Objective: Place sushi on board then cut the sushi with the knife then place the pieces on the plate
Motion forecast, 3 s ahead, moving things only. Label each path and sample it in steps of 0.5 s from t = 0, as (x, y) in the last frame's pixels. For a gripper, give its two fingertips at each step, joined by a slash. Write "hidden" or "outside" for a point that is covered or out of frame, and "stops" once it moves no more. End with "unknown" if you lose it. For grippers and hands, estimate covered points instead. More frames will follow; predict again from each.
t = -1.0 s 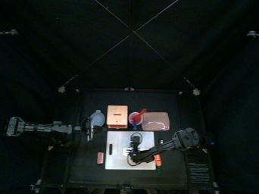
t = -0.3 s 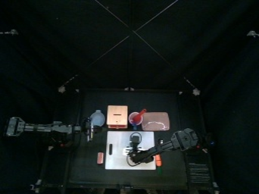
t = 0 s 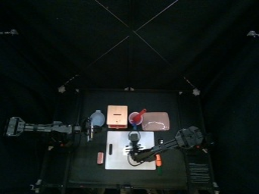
left gripper: (107, 130)/(107, 128) (107, 130)/(107, 128) (107, 129)/(107, 128) (106, 126)/(106, 124) (106, 124)/(106, 122) stops
right gripper: (128, 151)/(139, 150) (132, 147)/(142, 143) (140, 127)/(148, 122) (141, 114)/(148, 114) (140, 106)/(146, 107) (138, 108)/(144, 109) (139, 112)/(145, 113)

